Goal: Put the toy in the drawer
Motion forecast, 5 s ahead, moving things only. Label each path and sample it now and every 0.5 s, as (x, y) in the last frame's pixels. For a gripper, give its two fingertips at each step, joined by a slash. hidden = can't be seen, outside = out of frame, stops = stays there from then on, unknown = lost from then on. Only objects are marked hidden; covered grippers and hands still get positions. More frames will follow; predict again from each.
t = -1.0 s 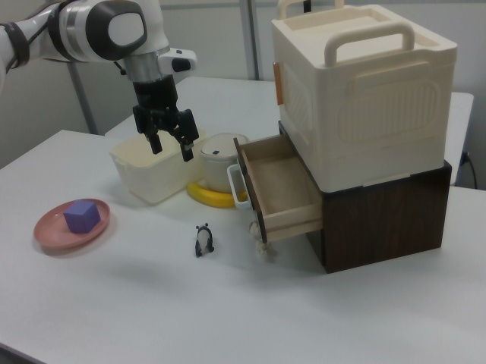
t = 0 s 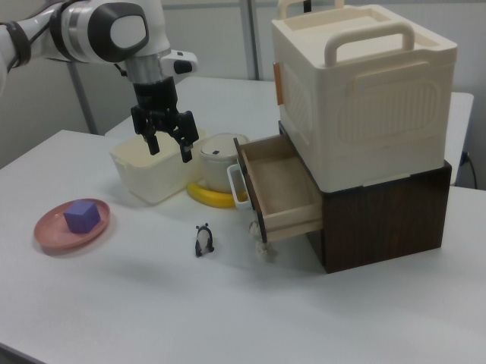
black and white toy penguin: (204, 240) (204, 240) (204, 240) (203, 240) (202, 240) (227, 211) (254, 180) (280, 152) (285, 175) (289, 189) (289, 189)
gripper: (187, 161)/(157, 154) (189, 170)/(158, 165) (193, 206)/(164, 206) (207, 226)/(183, 229) (210, 241)/(195, 243) (202, 228)/(189, 230) (211, 151)/(196, 154) (290, 149)/(275, 155) (299, 180)/(281, 186) (262, 141)/(230, 142) (189, 151)/(157, 147)

